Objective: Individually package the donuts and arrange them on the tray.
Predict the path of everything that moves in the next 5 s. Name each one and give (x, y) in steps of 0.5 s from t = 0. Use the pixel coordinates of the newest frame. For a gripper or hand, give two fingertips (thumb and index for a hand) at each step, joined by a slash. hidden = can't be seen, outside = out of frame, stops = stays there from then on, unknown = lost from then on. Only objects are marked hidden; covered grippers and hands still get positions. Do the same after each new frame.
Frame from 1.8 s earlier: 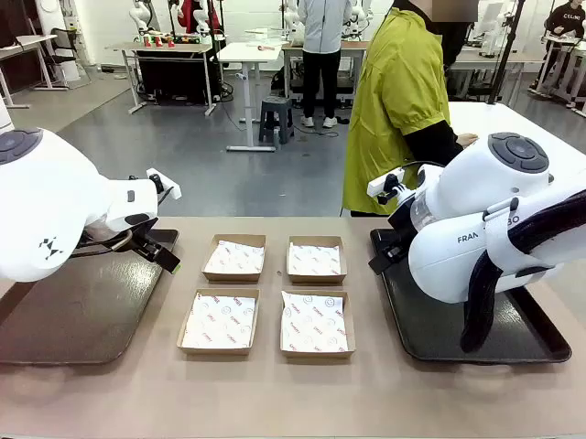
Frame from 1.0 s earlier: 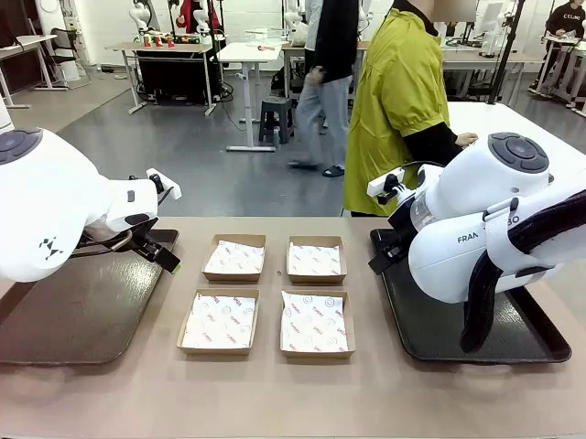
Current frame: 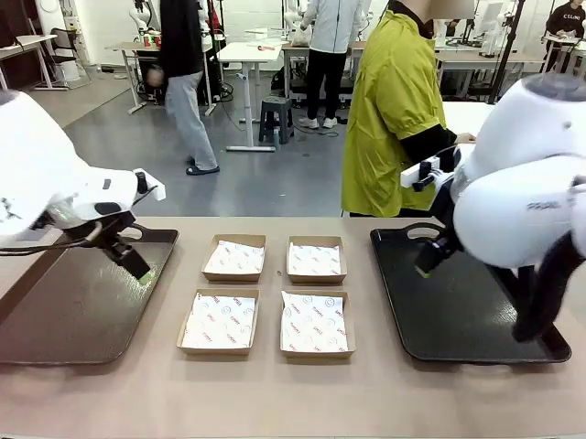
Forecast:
yellow frosted donut: hidden hidden (451, 142) (420, 144) (375, 145) (310, 141) (266, 140) (253, 152) (240, 162) (234, 166) (228, 171)
chocolate sprinkle donut: hidden hidden (446, 129) (433, 134) (408, 141) (350, 142) (309, 144) (301, 156) (293, 166) (287, 170) (282, 173)
purple drizzled donut: hidden hidden (486, 145) (451, 150) (398, 156) (316, 155) (260, 154) (244, 168) (231, 180) (227, 187) (223, 193)
red frosted donut: hidden hidden (479, 130) (463, 139) (431, 151) (357, 155) (305, 158) (296, 172) (288, 185) (284, 189) (280, 193)
small black serving tray: hidden hidden (468, 142) (445, 149) (408, 157) (337, 157) (283, 158) (271, 172) (260, 184) (256, 188) (253, 192)
hand on the left: outside outside (474, 151)/(480, 162) (427, 155)/(428, 164) (362, 158)/(358, 165) (285, 150)/(280, 156) (234, 146)/(226, 152) (216, 159)/(207, 164) (199, 171)/(191, 176) (193, 177)/(185, 183) (187, 184)/(179, 189)
hand on the right: (470, 143)/(478, 139) (461, 133)/(470, 131) (451, 124)/(461, 122) (452, 130)/(461, 131) (442, 141)/(450, 143) (383, 149)/(390, 153) (339, 154)/(346, 161) (335, 167)/(343, 174) (331, 177)/(339, 184) (326, 180)/(335, 187) (322, 183)/(331, 189)
robot's left gripper: (148, 280)/(122, 257) (98, 283)/(74, 257) (98, 285)/(73, 259) (79, 235)/(77, 241) (9, 181)/(39, 227) outside outside stops
robot's right gripper: (454, 249)/(422, 272) (501, 262)/(468, 290) (503, 261)/(470, 290) (506, 264)/(483, 261) (559, 259)/(562, 222) outside outside stops

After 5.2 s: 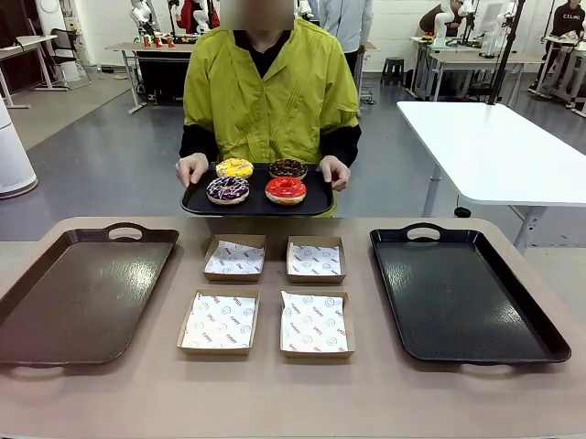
yellow frosted donut: (234, 169) (255, 165) (258, 160) (261, 156) (264, 155) (265, 154) (266, 154) stops
chocolate sprinkle donut: (287, 170) (306, 166) (309, 163) (311, 159) (312, 157) (313, 156) stops
purple drizzled donut: (228, 190) (249, 185) (255, 179) (259, 174) (261, 172) (263, 171) (264, 170) stops
red frosted donut: (286, 190) (305, 186) (309, 182) (312, 177) (314, 174) (315, 172) stops
small black serving tray: (258, 190) (278, 186) (283, 181) (286, 175) (288, 173) (290, 172) stops
hand on the left: (194, 181)/(186, 187) (215, 175)/(208, 180) (221, 169)/(212, 175) (225, 165)/(217, 171) (228, 164)/(221, 169) (230, 163)/(223, 169) stops
hand on the right: (328, 180)/(336, 187) (346, 177)/(353, 183) (350, 175)/(357, 181) (351, 167)/(357, 177) (353, 169)/(359, 175) stops
robot's left gripper: outside outside (38, 164)/(28, 204) (140, 171)/(106, 193) (190, 227)/(150, 228) (211, 239)/(175, 232) (218, 238)/(182, 231) (217, 238)/(181, 231) (217, 246)/(180, 244) (217, 256)/(200, 257) (213, 252)/(207, 253)

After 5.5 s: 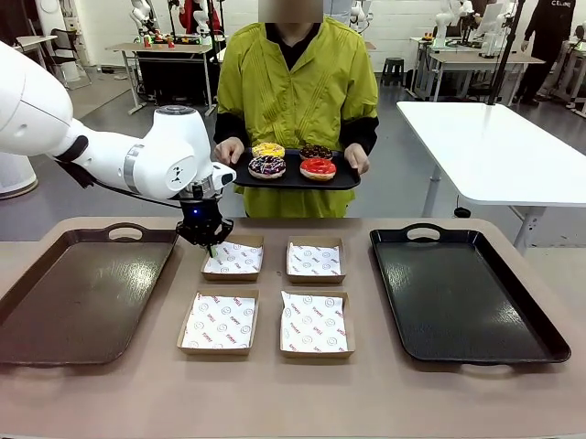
yellow frosted donut: (268, 151) (268, 151) (269, 150) (270, 152) (272, 155) (266, 125) (253, 179) (247, 188) (242, 198) (206, 202) (148, 204)
chocolate sprinkle donut: (316, 154) (316, 153) (316, 152) (319, 153) (320, 156) (321, 157) (322, 158) (326, 159) (329, 160) (321, 161) (304, 163)
purple drizzled donut: (267, 167) (267, 167) (267, 166) (269, 168) (272, 173) (272, 174) (274, 176) (277, 174) (281, 173) (272, 174) (255, 177)
red frosted donut: (318, 169) (318, 168) (318, 168) (321, 168) (324, 173) (324, 175) (325, 175) (328, 174) (332, 174) (324, 175) (308, 177)
small black serving tray: (293, 169) (293, 168) (293, 168) (296, 169) (299, 173) (299, 175) (300, 175) (304, 175) (307, 175) (299, 176) (282, 178)
paper-lined cardboard box: (234, 258) (234, 249) (233, 231) (233, 196) (234, 197) (234, 197) (234, 197) (234, 198) (234, 199) (199, 199) (139, 198)
hand on the left: (233, 162)/(226, 166) (233, 160)/(226, 166) (236, 156)/(232, 159) (247, 144)/(262, 131) (257, 159)/(287, 156) (251, 128)/(281, 123) (233, 186)/(276, 178) (235, 177)/(258, 177) (237, 169)/(240, 175) (231, 168)/(225, 176) (220, 173)/(212, 179)
hand on the right: (354, 166)/(361, 172) (354, 166)/(361, 171) (355, 166)/(362, 170) (358, 166)/(365, 171) (361, 169)/(368, 174) (361, 172)/(368, 177) (362, 172)/(369, 177) (365, 172)/(372, 177) (369, 172)/(376, 177) (360, 173)/(367, 178) (344, 174)/(351, 178)
robot's left gripper: (212, 255)/(210, 255) (211, 252)/(210, 252) (205, 220)/(205, 220) (206, 186)/(205, 186) (206, 187)/(206, 187) (206, 187)/(206, 187) (206, 187)/(206, 187) (206, 187)/(206, 187) (206, 187)/(206, 187) (198, 183)/(197, 183) (120, 183)/(120, 183)
robot's right gripper: outside outside outside outside outside outside outside outside outside outside (513, 197)/(491, 162)

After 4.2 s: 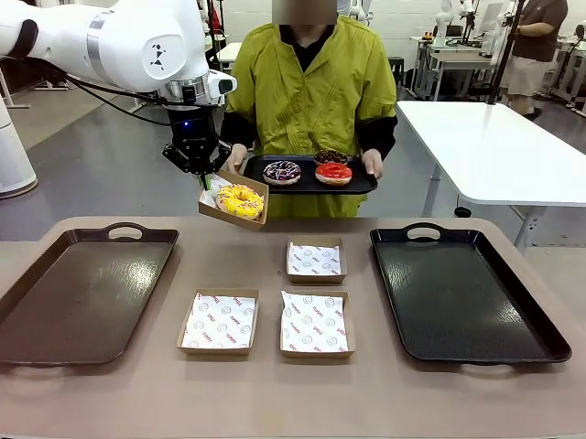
yellow frosted donut: (240, 201) (183, 203) (130, 215) (102, 235) (100, 239) (101, 238) (107, 241) (114, 243) (117, 246) (119, 247) (130, 249)
chocolate sprinkle donut: (331, 160) (314, 162) (303, 161) (303, 158) (309, 154) (312, 152) stops
purple drizzled donut: (282, 173) (265, 175) (254, 175) (254, 171) (260, 166) (263, 164) stops
red frosted donut: (333, 174) (317, 175) (306, 175) (306, 170) (311, 166) (314, 164) stops
small black serving tray: (309, 175) (292, 177) (281, 177) (280, 173) (286, 169) (290, 166) stops
paper-lined cardboard box: (234, 199) (175, 199) (122, 209) (93, 229) (91, 233) (92, 233) (98, 236) (104, 239) (108, 241) (111, 243) (123, 245)
hand on the left: (237, 166)/(233, 175) (226, 170)/(220, 178) (218, 171)/(211, 178) (218, 167)/(211, 173) (225, 163)/(218, 169) (229, 160)/(223, 166) stops
hand on the right: (370, 172)/(377, 177) (354, 173)/(361, 178) (343, 172)/(350, 177) (343, 168)/(349, 173) (348, 164)/(354, 170) (351, 162)/(358, 169) outside outside outside outside outside
robot's left gripper: (206, 187)/(206, 187) (173, 177)/(172, 177) (93, 194)/(92, 194) (64, 220)/(64, 220) (65, 221)/(64, 221) (65, 221)/(65, 221) (71, 225)/(70, 225) (83, 229)/(82, 229) (83, 230)/(83, 230) (86, 232)/(86, 232) (98, 234)/(98, 234)
robot's right gripper: outside (574, 231)/(569, 192) (475, 205)/(444, 177) (430, 240)/(390, 224) (428, 241)/(389, 225) (426, 240)/(385, 226) (377, 237)/(336, 234) (369, 242)/(330, 243) (367, 243)/(328, 243) (368, 250)/(330, 248) (363, 258)/(326, 255)

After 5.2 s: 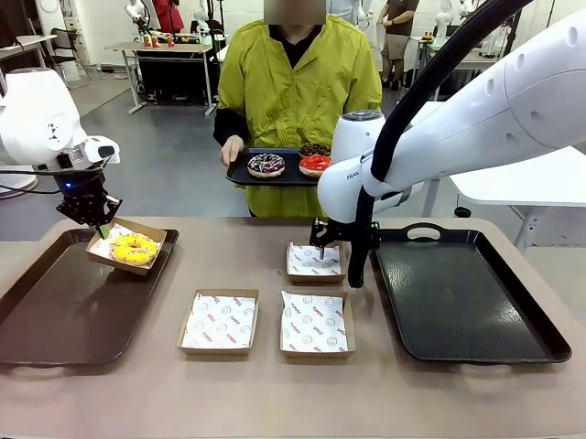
chocolate sprinkle donut: (315, 152) (316, 152) (316, 152) (316, 151) (316, 152) (315, 153) (311, 146) (302, 142) (302, 169) (315, 194) (314, 196)
purple drizzled donut: (266, 166) (266, 166) (266, 166) (266, 166) (266, 168) (265, 170) (264, 172) (264, 172) (267, 177) (264, 180) (254, 181)
small black serving tray: (292, 167) (292, 167) (292, 167) (292, 167) (292, 169) (292, 172) (290, 173) (291, 173) (293, 177) (290, 180) (281, 181)
paper-lined cardboard box: (316, 260) (316, 260) (315, 260) (315, 260) (318, 231) (318, 208) (316, 197) stops
hand on the left: (232, 161)/(226, 167) (232, 161)/(226, 167) (232, 161)/(226, 167) (230, 159)/(226, 168) (244, 146)/(253, 135) (282, 152)/(297, 141) (307, 151)/(324, 147) (294, 149)/(313, 149) (286, 180)/(308, 178) (284, 201)/(296, 201) (240, 183)/(241, 188)
robot's left gripper: (103, 236)/(103, 236) (112, 238)/(102, 238) (120, 236)/(92, 237) (125, 232)/(88, 234) (87, 195)/(60, 219) outside outside stops
robot's right gripper: (361, 260)/(324, 257) (353, 260)/(327, 257) (345, 261)/(338, 261) (343, 262)/(342, 261) (348, 228)/(347, 228) (351, 194)/(350, 194) stops

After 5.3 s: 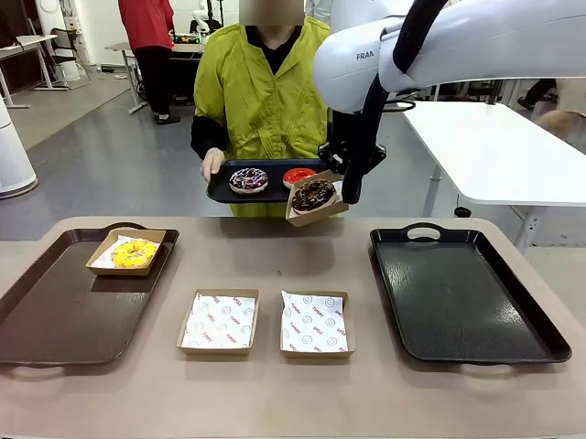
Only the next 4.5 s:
chocolate sprinkle donut: (313, 197) (377, 193) (417, 207) (422, 220) (422, 221) (422, 220) (422, 224) (418, 231) (412, 237) (407, 243)
purple drizzled donut: (248, 181) (248, 180) (251, 179) (259, 177) (266, 177) stops
red frosted donut: (300, 178) (301, 178) (304, 177) (312, 177) (319, 177) stops
small black serving tray: (276, 181) (276, 180) (278, 179) (286, 178) (293, 177) stops
paper-lined cardboard box: (317, 198) (384, 194) (426, 207) (431, 220) (431, 220) (431, 219) (431, 222) (427, 230) (420, 236) (414, 242)
hand on the left: (214, 172)/(208, 180) (212, 173)/(206, 180) (214, 173)/(208, 180) (223, 171)/(217, 178) (229, 170)/(223, 177) stops
hand on the right: outside (338, 174)/(345, 179) (341, 174)/(348, 179) (349, 173)/(356, 179) (356, 173)/(363, 179) stops
robot's left gripper: outside (7, 176)/outside (89, 211)/(51, 237) (136, 250)/(92, 265) (177, 286)/(132, 290) (182, 289)/(137, 292) (183, 289)/(138, 292) (204, 294)/(160, 295) (207, 302)/(164, 301) (211, 311)/(168, 309)
robot's right gripper: (350, 189)/(349, 189) (417, 178)/(416, 178) (466, 207)/(466, 207) (462, 215)/(462, 215) (462, 213)/(461, 213) (462, 213)/(461, 213) (461, 215)/(460, 214) (459, 223)/(459, 223) (445, 232)/(444, 232) (440, 238)/(440, 238)

